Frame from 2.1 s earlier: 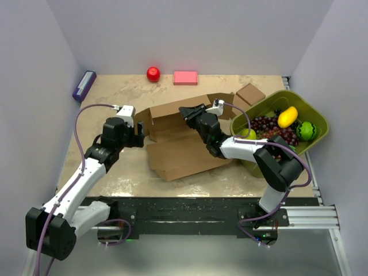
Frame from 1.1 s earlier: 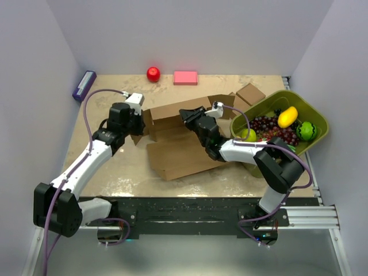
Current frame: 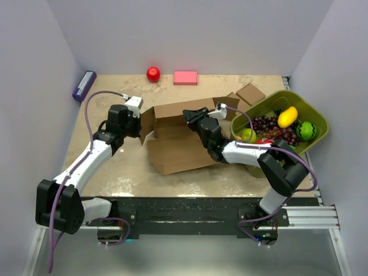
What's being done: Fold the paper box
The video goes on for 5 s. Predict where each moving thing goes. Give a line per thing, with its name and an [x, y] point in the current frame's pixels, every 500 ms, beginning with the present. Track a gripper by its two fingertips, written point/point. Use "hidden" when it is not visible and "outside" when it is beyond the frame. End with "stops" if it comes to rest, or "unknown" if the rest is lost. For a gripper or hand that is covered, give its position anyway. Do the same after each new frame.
large unfolded brown cardboard box: [185, 134] [186, 135] [190, 135] [190, 136] [191, 137] [192, 138] [193, 139] [194, 140] [194, 140] [195, 140] [197, 140]
robot's left gripper: [141, 127]/[141, 127] [142, 122]/[142, 122] [145, 118]/[145, 118] [146, 120]/[146, 120] [150, 123]/[150, 123] [150, 128]/[150, 128] [150, 128]/[150, 128] [151, 129]/[151, 129] [151, 129]/[151, 129] [154, 130]/[154, 130] [154, 130]/[162, 134]
robot's right gripper: [184, 111]/[186, 113] [182, 111]/[184, 113] [178, 119]/[185, 122] [169, 129]/[176, 131] [161, 151]/[167, 152] [162, 145]/[177, 148] [179, 110]/[192, 119] [180, 101]/[190, 111] [182, 100]/[191, 109] [185, 103]/[189, 108] [188, 105]/[189, 106]

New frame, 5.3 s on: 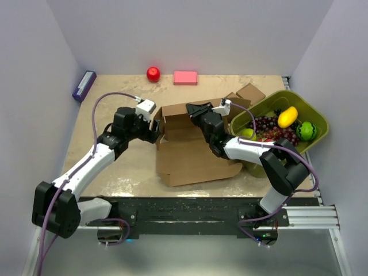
robot's left gripper: [147, 125]/[161, 132] [125, 117]/[144, 122] [143, 125]/[157, 132] [154, 125]/[166, 132] [161, 124]/[171, 129] [163, 126]/[170, 129] [170, 126]/[174, 128] [171, 122]/[176, 124] [170, 119]/[171, 120] [167, 120]/[174, 122] [167, 118]/[174, 122]

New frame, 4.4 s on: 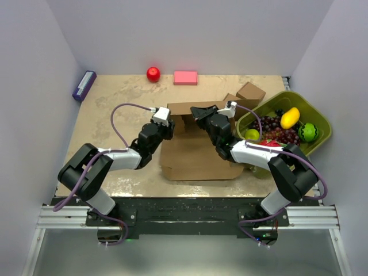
large unfolded brown cardboard box: [203, 140] [202, 140] [202, 139] [200, 138] [197, 138] [191, 138] [173, 138] [169, 140] stops
robot's left gripper: [167, 120]/[174, 123] [166, 119]/[174, 122] [168, 118]/[171, 119] [168, 115]/[170, 115] [164, 117]/[166, 117] [155, 119]/[156, 119] [133, 117]/[134, 117] stops
robot's right gripper: [192, 108]/[193, 109] [191, 108]/[192, 110] [190, 107]/[190, 109] [189, 107]/[190, 108] [189, 109]/[189, 109] [189, 106]/[197, 112] [187, 96]/[204, 100] [204, 105]/[222, 106] [205, 111]/[223, 110] [211, 113]/[217, 112] [213, 114]/[213, 114]

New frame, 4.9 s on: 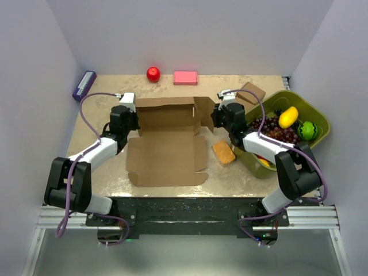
robot's left gripper: [135, 117]/[137, 117] [130, 117]/[131, 117] [128, 116]/[130, 116] [128, 116]/[130, 116] [127, 119]/[141, 119] [135, 117]/[152, 116] [122, 103]/[140, 103] [127, 109]/[144, 108] [125, 112]/[141, 111] [129, 114]/[141, 114] [133, 114]/[141, 114]
robot's right gripper: [213, 114]/[213, 114] [212, 114]/[212, 114] [212, 114]/[212, 114] [211, 114]/[211, 114] [214, 114]/[218, 113] [208, 114]/[225, 111] [210, 105]/[229, 102] [198, 95]/[215, 96] [191, 105]/[206, 109] [187, 105]/[201, 108] [185, 107]/[193, 111]

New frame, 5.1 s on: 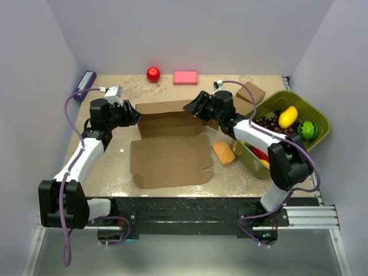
large unfolded brown cardboard box: [171, 143] [172, 143] [176, 138] [171, 140] [165, 140] stops
robot's left gripper: [133, 114]/[141, 114] [134, 114]/[141, 114] [134, 115]/[141, 115] [124, 111]/[137, 110] [117, 111]/[127, 109] [115, 109]/[127, 106] [119, 109]/[129, 106] stops
robot's right gripper: [185, 108]/[193, 112] [187, 109]/[190, 111] [188, 105]/[188, 105] [185, 108]/[186, 108] [177, 107]/[178, 110] [179, 105]/[189, 112] [182, 124]/[196, 127] [193, 124]/[200, 126] [196, 123]/[198, 124] [189, 120]/[191, 120] [182, 123]/[184, 123]

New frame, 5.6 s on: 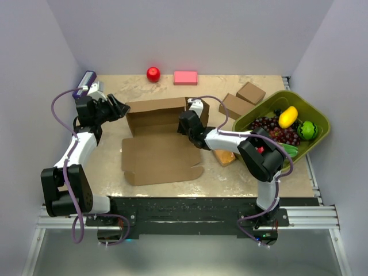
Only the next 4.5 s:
robot's right gripper: [180, 124]/[187, 125] [185, 117]/[189, 118] [194, 119]/[194, 119] [188, 118]/[189, 118] [182, 118]/[183, 118] [179, 119]/[180, 119] [176, 122]/[183, 122] [173, 125]/[182, 124] stops

